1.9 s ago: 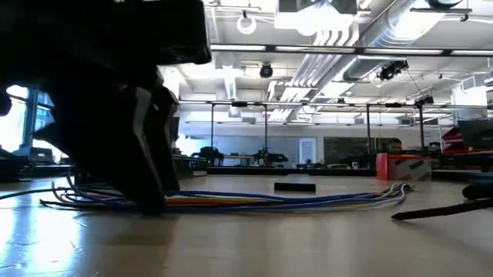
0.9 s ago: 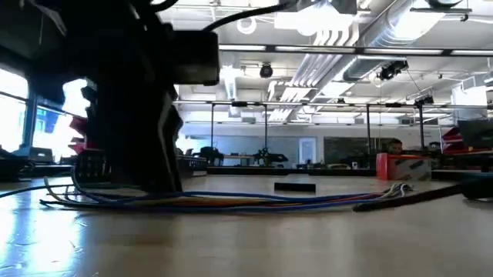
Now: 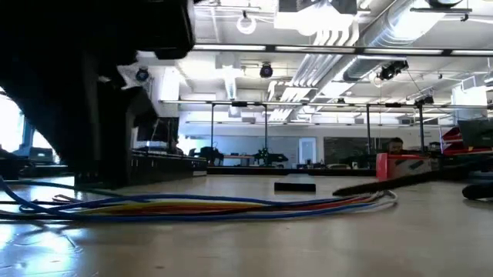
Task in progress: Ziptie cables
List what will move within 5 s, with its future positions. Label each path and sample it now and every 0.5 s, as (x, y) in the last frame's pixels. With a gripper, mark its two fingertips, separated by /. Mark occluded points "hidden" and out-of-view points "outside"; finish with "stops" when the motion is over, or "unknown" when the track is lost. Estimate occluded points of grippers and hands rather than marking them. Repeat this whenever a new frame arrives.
bundle of multicolored cables: (197, 208) (197, 208) (198, 207) (198, 205) (200, 192) (203, 159) (206, 127) (199, 202) (190, 200) stops
black zip tie: (424, 178) (412, 163) (408, 140) (403, 118) (397, 121) (387, 164) (377, 206) (327, 205) (258, 202) (246, 203) (251, 203)
left gripper: (89, 185)/(116, 185) (97, 180)/(140, 173) (111, 193)/(143, 183) (126, 207)/(145, 194) (141, 200)/(153, 186) (159, 163)/(169, 152) (177, 125)/(185, 119) (160, 138)/(169, 134) (208, 107)/(213, 100) (295, 162)/(301, 155) (296, 165)/(302, 159)
right gripper: outside outside outside outside outside outside outside outside (485, 214)/(479, 202) (451, 207)/(445, 199) (445, 190)/(436, 184)

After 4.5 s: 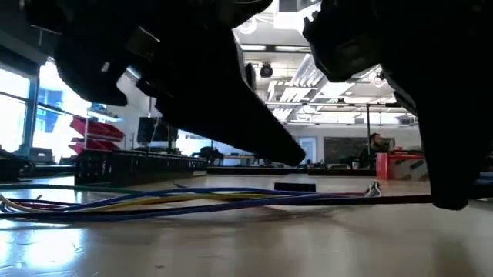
bundle of multicolored cables: (190, 201) (190, 201) (190, 201) (189, 201) (189, 199) (188, 195) (188, 186) (188, 187) (188, 196) stops
black zip tie: (246, 203) (251, 203) (255, 203) (258, 203) (256, 201) (255, 196) (258, 177) (259, 173) (259, 176) (251, 179) (234, 182)
left gripper: (295, 162)/(301, 155) (296, 165)/(302, 159) (298, 168)/(303, 163) (302, 172)/(307, 167) (316, 177)/(320, 170) (322, 172)/(326, 163) (298, 126)/(301, 118) (292, 102)/(295, 94) (287, 104)/(291, 95) (259, 106)/(263, 95) (190, 109)/(196, 93)
right gripper: (451, 207)/(445, 199) (445, 190)/(436, 184) (438, 173)/(427, 170) (425, 159)/(412, 157) (386, 154)/(375, 152) (366, 136)/(350, 135) (424, 69)/(371, 73) (290, 84)/(292, 63) (282, 84)/(280, 65) (262, 81)/(258, 66) (232, 87)/(228, 75)

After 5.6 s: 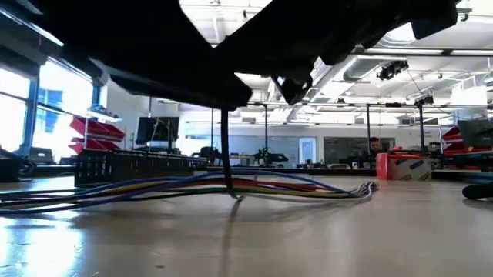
bundle of multicolored cables: (188, 185) (188, 190) (188, 193) (188, 196) (188, 198) (188, 197) (188, 193) (188, 193) (188, 196) (188, 192) (188, 188)
black zip tie: (229, 177) (229, 179) (227, 176) (222, 178) (217, 181) (217, 176) (220, 152) (223, 131) (228, 130) (233, 127) (231, 124)
left gripper: (242, 104)/(248, 92) (245, 106)/(250, 96) (235, 105)/(241, 95) (224, 114)/(231, 104) (218, 124)/(224, 114) (215, 129)/(221, 119) (209, 109)/(215, 99) (212, 97)/(219, 86) (229, 108)/(235, 97) (236, 104)/(242, 92) (235, 105)/(242, 93)
right gripper: (218, 67)/(214, 54) (226, 72)/(223, 59) (245, 82)/(241, 65) (251, 145)/(239, 133) (241, 185)/(225, 178) (232, 186)/(223, 181) (230, 165)/(226, 161) (228, 139)/(224, 133) (226, 131)/(222, 122) (226, 131)/(223, 122) (221, 129)/(218, 120)

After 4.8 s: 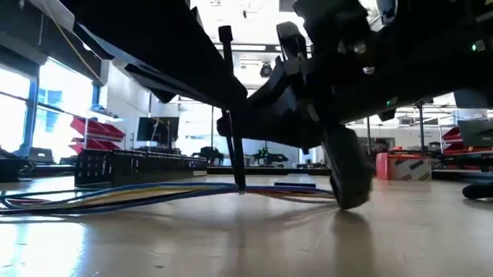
bundle of multicolored cables: (188, 191) (188, 185) (188, 185) (188, 185) (188, 185) (188, 186) (188, 187) (188, 179) (186, 187) (185, 202) (185, 205)
black zip tie: (233, 126) (228, 122) (226, 114) (230, 111) (231, 110) (232, 110) (233, 110) (226, 100) (216, 112) (217, 118) (218, 129)
left gripper: (237, 105)/(243, 93) (233, 105)/(239, 92) (230, 96)/(236, 84) (234, 91)/(240, 78) (235, 90)/(241, 76) (236, 90)/(242, 76) (236, 89)/(243, 75) (227, 91)/(234, 77) (219, 115)/(226, 100) (214, 112)/(221, 94) (215, 114)/(221, 95)
right gripper: (223, 132)/(220, 123) (218, 124)/(216, 115) (222, 118)/(219, 108) (223, 117)/(220, 107) (223, 116)/(220, 105) (224, 115)/(221, 104) (224, 114)/(221, 103) (216, 99)/(213, 88) (210, 85)/(208, 71) (215, 102)/(214, 86) (218, 115)/(215, 85)

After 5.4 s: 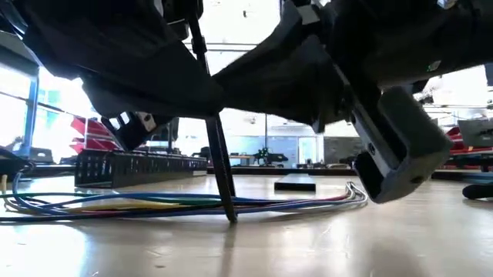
black zip tie: (216, 129) (221, 129) (225, 129) (239, 136) (255, 145) (254, 151) (253, 156) (252, 160) (251, 159) (249, 158) (246, 157)
left gripper: (213, 115)/(220, 95) (221, 115)/(228, 98) (228, 116)/(235, 100) (250, 124)/(257, 112) (276, 135)/(283, 125) (277, 136)/(286, 125) (278, 138)/(289, 124) (272, 132)/(284, 119) (257, 115)/(266, 106) (276, 131)/(284, 122) (292, 121)/(295, 110)
right gripper: (214, 99)/(212, 82) (228, 103)/(222, 82) (241, 107)/(232, 81) (261, 97)/(250, 74) (283, 83)/(269, 65) (280, 95)/(270, 81) (277, 106)/(271, 96) (278, 116)/(273, 109) (282, 123)/(277, 116) (279, 118)/(274, 111) (286, 112)/(282, 103)

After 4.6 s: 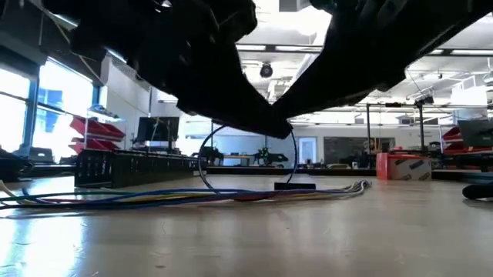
black zip tie: (248, 158) (246, 157) (252, 155) (267, 148) (268, 144) stops
left gripper: (282, 135)/(289, 127) (294, 118)/(297, 106) (292, 119)/(294, 109) (286, 122)/(289, 118) (275, 140)/(280, 133) (274, 143)/(279, 135) (286, 117)/(290, 109) (300, 86)/(302, 77) (305, 89)/(308, 79) (308, 98)/(311, 89) (307, 104)/(310, 95)
right gripper: (278, 116)/(273, 109) (288, 111)/(284, 102) (294, 109)/(290, 100) (311, 105)/(306, 98) (321, 97)/(318, 85) (322, 95)/(317, 86) (324, 96)/(318, 88) stops

